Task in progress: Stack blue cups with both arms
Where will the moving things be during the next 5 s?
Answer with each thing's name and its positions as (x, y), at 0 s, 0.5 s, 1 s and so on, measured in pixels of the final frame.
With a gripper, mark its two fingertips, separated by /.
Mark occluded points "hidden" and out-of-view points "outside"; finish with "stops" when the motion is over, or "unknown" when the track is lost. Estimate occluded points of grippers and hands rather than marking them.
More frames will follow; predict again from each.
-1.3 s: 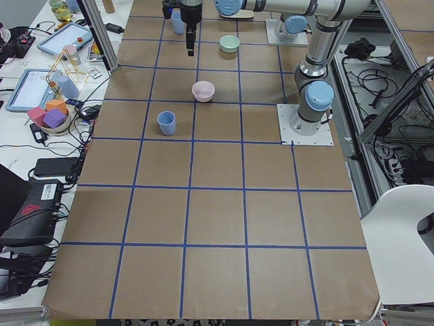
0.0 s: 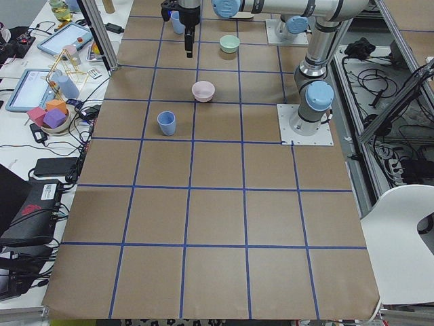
blue cup: (167, 123) (167, 123) (167, 123) (172, 107) (180, 85) (187, 64) (191, 61) stops
right gripper: (189, 58)/(189, 53) (179, 85)/(179, 80) (169, 113)/(169, 107) (172, 103)/(172, 98) (180, 81)/(180, 77) (187, 59)/(187, 56) (190, 56)/(190, 52) (196, 53)/(196, 49) (205, 50)/(205, 46) (215, 46)/(215, 42) (214, 48)/(214, 44)

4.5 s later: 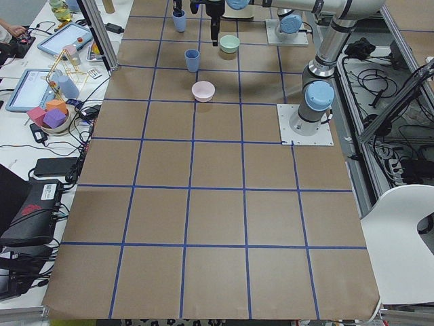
blue cup: (180, 21) (183, 26) (186, 32) (189, 37) (190, 40) (191, 43) (191, 44) (191, 47) (192, 51) stops
left gripper: (178, 16)/(178, 13) (182, 20)/(182, 17) (186, 25)/(186, 22) (189, 29)/(189, 26) (190, 33)/(190, 30) (190, 36)/(190, 33) (190, 37)/(190, 34) (188, 34)/(188, 31) (184, 26)/(184, 23) outside outside

